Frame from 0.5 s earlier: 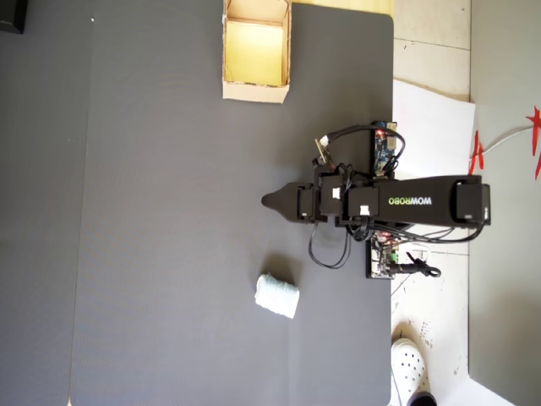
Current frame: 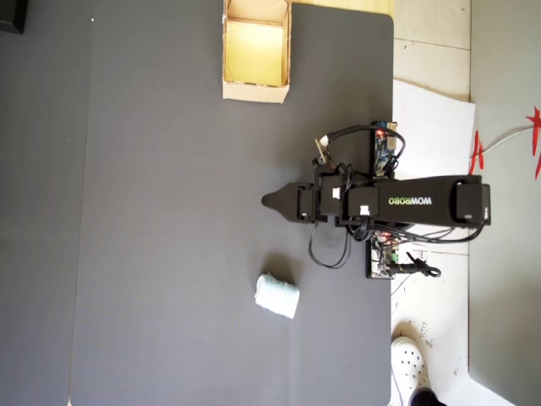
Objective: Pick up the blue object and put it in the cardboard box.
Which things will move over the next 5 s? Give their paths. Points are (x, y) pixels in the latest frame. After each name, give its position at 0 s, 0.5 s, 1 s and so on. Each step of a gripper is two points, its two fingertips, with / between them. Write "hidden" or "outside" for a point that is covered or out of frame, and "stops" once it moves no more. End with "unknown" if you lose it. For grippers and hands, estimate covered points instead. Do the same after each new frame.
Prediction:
black robot gripper: (262, 200)/(266, 201) (262, 200)/(266, 201) (262, 200)/(266, 201) (262, 200)/(266, 201) (262, 201)/(266, 202) (264, 223)/(268, 223) (271, 259)/(274, 257) (277, 279)/(281, 276) (285, 290)/(288, 286) (273, 311)/(281, 299) (276, 313)/(287, 292)

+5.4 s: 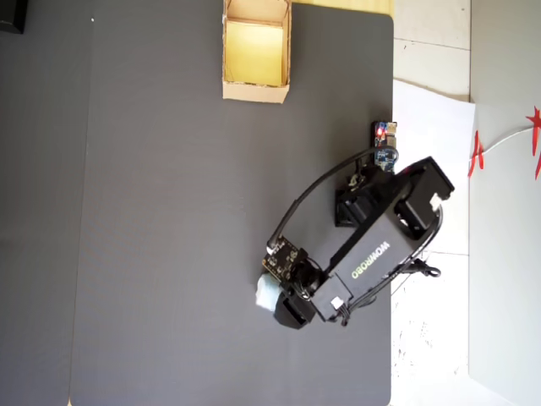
light blue rolled cloth: (277, 296) (277, 288) (262, 265) (259, 206) (255, 147) (258, 105) (263, 66) (266, 36) stops
black robot gripper: (276, 315)/(287, 288) (276, 302)/(285, 288) (257, 287)/(268, 272) (249, 217)/(262, 212) (242, 148)/(256, 152) (238, 102)/(255, 115) (236, 63)/(257, 84) (237, 49)/(258, 73) (250, 130)/(262, 140) (260, 184)/(265, 186) (262, 192)/(266, 193)

